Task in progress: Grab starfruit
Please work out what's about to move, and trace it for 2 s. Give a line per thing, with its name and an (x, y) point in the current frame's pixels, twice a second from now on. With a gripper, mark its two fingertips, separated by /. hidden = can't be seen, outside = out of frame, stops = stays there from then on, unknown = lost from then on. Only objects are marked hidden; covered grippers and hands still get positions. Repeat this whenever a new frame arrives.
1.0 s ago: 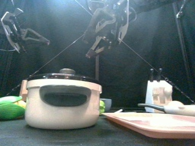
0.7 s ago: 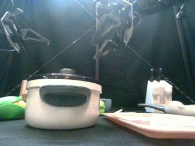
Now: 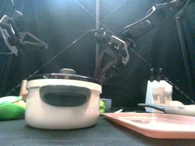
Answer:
right gripper: (95, 81)/(99, 85) (91, 93)/(96, 95) (92, 103)/(96, 103) (95, 107)/(97, 106) (97, 108)/(98, 106)

